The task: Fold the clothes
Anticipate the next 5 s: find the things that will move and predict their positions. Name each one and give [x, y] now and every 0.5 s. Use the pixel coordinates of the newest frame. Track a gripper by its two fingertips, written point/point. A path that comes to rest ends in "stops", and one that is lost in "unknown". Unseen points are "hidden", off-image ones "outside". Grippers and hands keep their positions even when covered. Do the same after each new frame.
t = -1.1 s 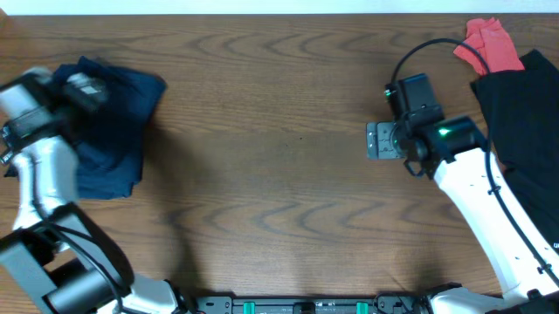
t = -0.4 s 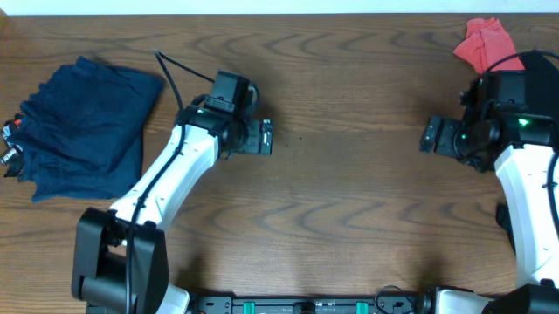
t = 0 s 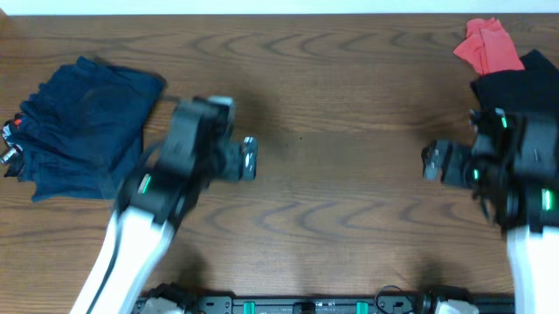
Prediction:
robot's left gripper: [209, 144]/[254, 150] [172, 186]/[218, 183] [168, 210]/[214, 206] [168, 210]/[214, 207] [168, 211]/[214, 207] [168, 211]/[214, 207] [137, 234]/[183, 218] [133, 192]/[176, 178] [141, 181]/[184, 172] stops
robot's right gripper: [425, 153]/[474, 162] [429, 211]/[483, 214] [422, 228]/[475, 229] [403, 176]/[459, 162] [384, 185]/[432, 169] stops

